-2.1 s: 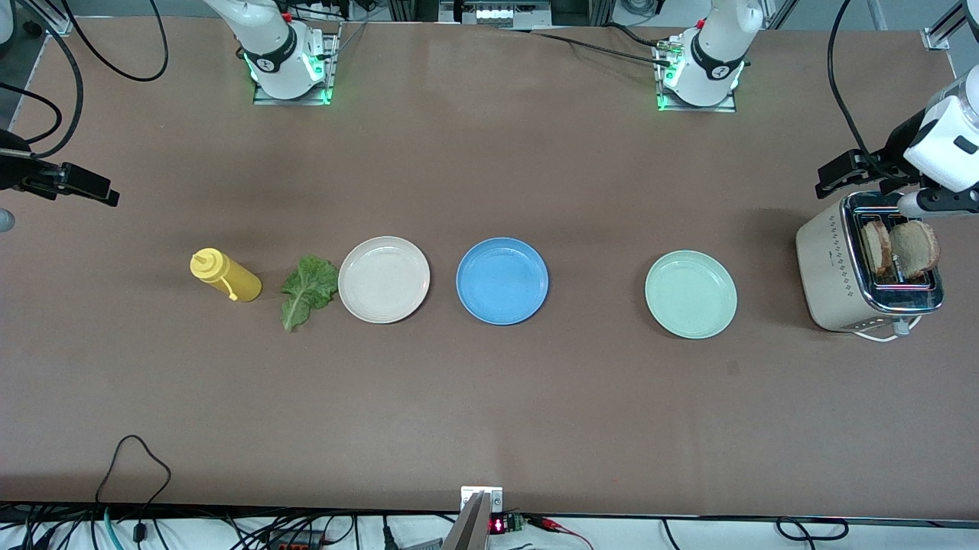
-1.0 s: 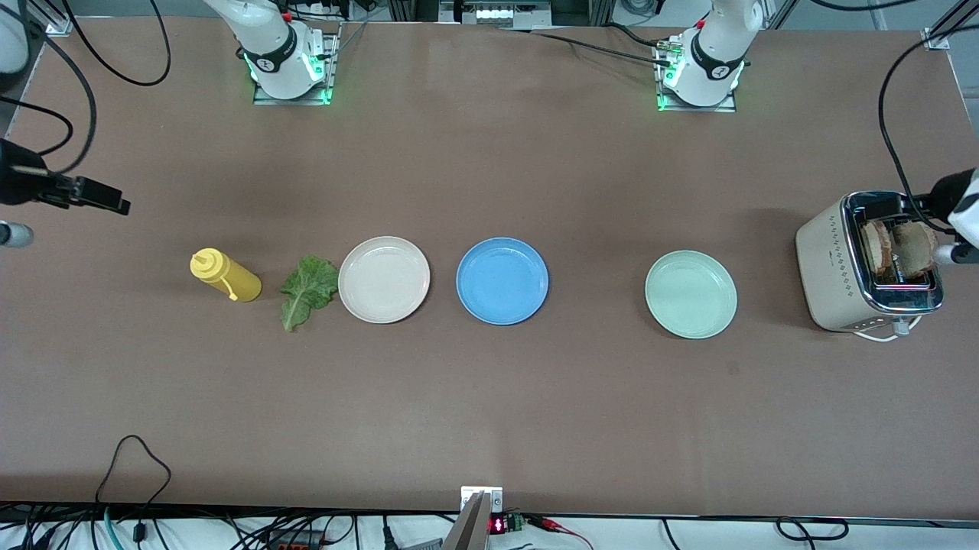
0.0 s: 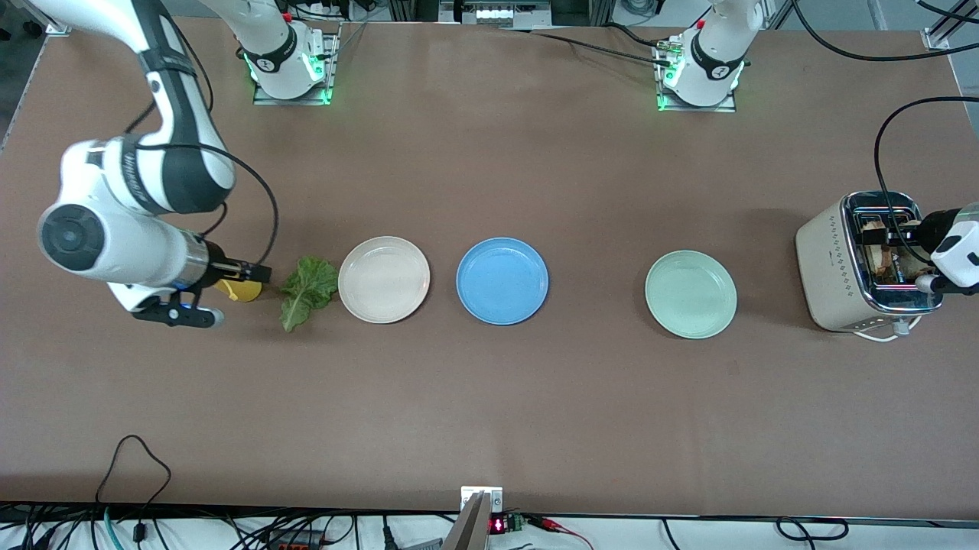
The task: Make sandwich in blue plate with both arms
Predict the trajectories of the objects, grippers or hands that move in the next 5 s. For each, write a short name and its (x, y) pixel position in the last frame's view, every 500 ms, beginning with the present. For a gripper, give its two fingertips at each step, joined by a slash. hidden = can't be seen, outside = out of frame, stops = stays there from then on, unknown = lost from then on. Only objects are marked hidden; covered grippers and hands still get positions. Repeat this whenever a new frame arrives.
bread slice: (876, 247) (880, 245) (878, 229) (801, 213) (631, 240) (538, 260) (493, 272) (489, 272) (502, 281) stops
green lettuce leaf: (309, 290) (309, 290) (309, 290) (309, 290) (309, 289) (310, 287) (311, 285) (310, 282) (317, 270) (356, 262) (406, 260)
robot's left gripper: (858, 240)/(892, 239) (873, 239)/(878, 239) (915, 206)/(920, 207) (809, 196)/(812, 197) (629, 222)/(632, 223) (523, 246)/(526, 247) (493, 253)/(496, 253) (489, 254)/(495, 254) (511, 280)/(536, 278) (512, 288)/(549, 288) (625, 314)/(666, 322)
robot's right gripper: (218, 271)/(264, 277) (253, 288)/(296, 299) (266, 297)/(306, 310) (274, 297)/(311, 308) (274, 295)/(311, 305) (275, 294)/(312, 304) (290, 300)/(304, 302) (294, 303)/(297, 304) (291, 286)/(294, 286) (314, 271)/(316, 272) (379, 269)/(380, 271)

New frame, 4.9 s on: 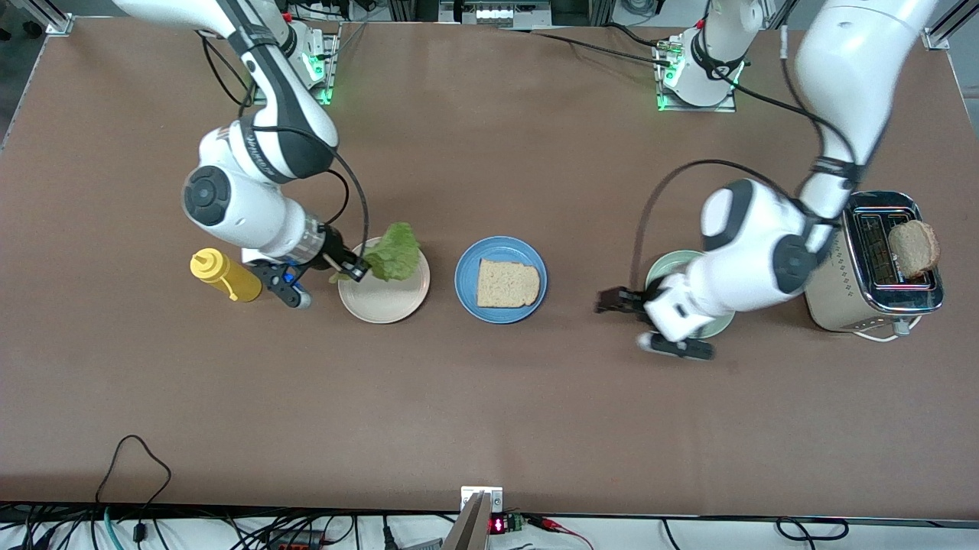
green lettuce leaf: (389, 255) (481, 279) (519, 284) stops
robot's left gripper: (601, 309)/(641, 317) (685, 314)/(732, 324) (795, 316)/(856, 316) (839, 245)/(903, 243) (829, 224)/(890, 221) (820, 216)/(880, 215) stops
robot's right gripper: (364, 267)/(366, 269) (451, 280)/(452, 283) (498, 283)/(499, 287) (481, 277)/(494, 303) (389, 263)/(414, 295) (262, 236)/(298, 248) (181, 228)/(217, 216) (132, 237)/(166, 213) (129, 263)/(157, 232) (149, 283)/(172, 248) (174, 298)/(195, 260)

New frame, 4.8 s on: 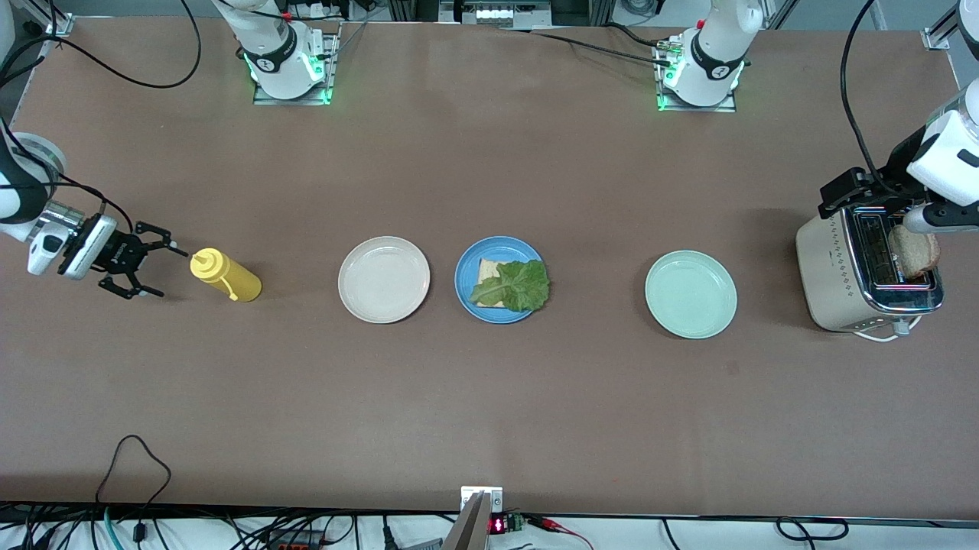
yellow mustard bottle: (226, 275) (226, 275) (226, 275) (226, 275) (229, 278) (229, 281) (239, 282) (253, 281) (291, 273) (341, 260) (392, 247)
robot's right gripper: (164, 293)/(186, 257) (181, 294)/(201, 257) (202, 294)/(220, 257) (214, 297)/(230, 259) (228, 304)/(244, 266) (236, 300)/(247, 274) (240, 310)/(250, 286) (254, 309)/(264, 285) (287, 289)/(298, 265) (348, 264)/(360, 241) (393, 254)/(403, 233)

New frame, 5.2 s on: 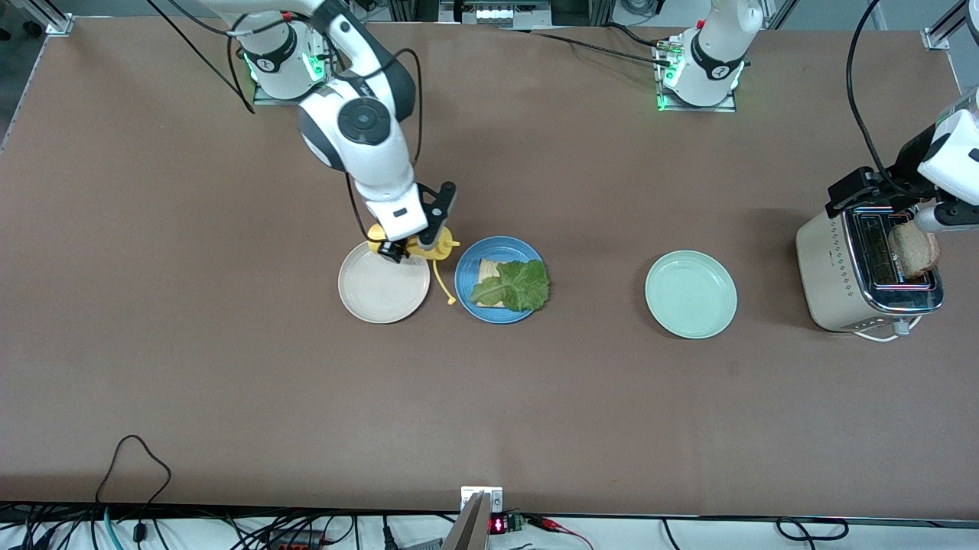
bread slice: (915, 247) (915, 247) (915, 247) (915, 247) (915, 247) (915, 247) (914, 248) (913, 249) (901, 245) (857, 223) (729, 231)
yellow mustard bottle: (411, 241) (410, 253) (409, 265) (359, 266) (287, 259) (233, 258) (199, 259) stops
robot's left gripper: (830, 212)/(890, 208) (836, 213)/(895, 208) (831, 213)/(890, 208) (828, 219)/(885, 214) (871, 239)/(922, 229) (912, 244)/(962, 239) (901, 247)/(947, 244) (902, 246)/(931, 244) (916, 244)/(923, 244) (935, 190)/(941, 192) (749, 222)/(755, 225)
robot's right gripper: (404, 258)/(413, 237) (422, 270)/(430, 250) (417, 275)/(425, 255) (344, 283)/(357, 261) (274, 276)/(284, 251) (232, 275)/(237, 251) (207, 275)/(212, 253) (214, 274)/(220, 253) (208, 272)/(214, 252) (193, 281)/(206, 243) (172, 273)/(186, 235)

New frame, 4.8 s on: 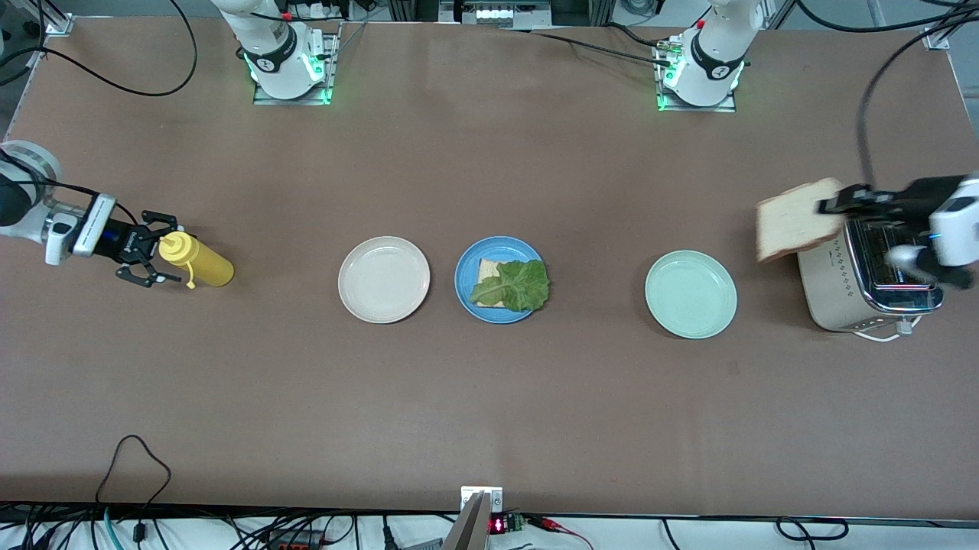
bread slice: (800, 218) (607, 253) (545, 262) (491, 271) (493, 274) stops
robot's left gripper: (819, 207)/(824, 209) (600, 241)/(606, 243) (516, 259)/(521, 260) (499, 260)/(504, 261) (507, 266)/(512, 266) (506, 273)/(532, 278) (525, 278)/(559, 288) (597, 297)/(637, 311) (694, 313)/(743, 321) (822, 247)/(881, 245) (820, 198)/(879, 196)
robot's right gripper: (183, 278)/(197, 240) (130, 269)/(145, 229) (58, 242)/(71, 194) (46, 225)/(61, 170) (93, 186)/(139, 143) (104, 179)/(164, 162) (82, 193)/(142, 182) (79, 193)/(140, 190) (78, 200)/(139, 199) stops

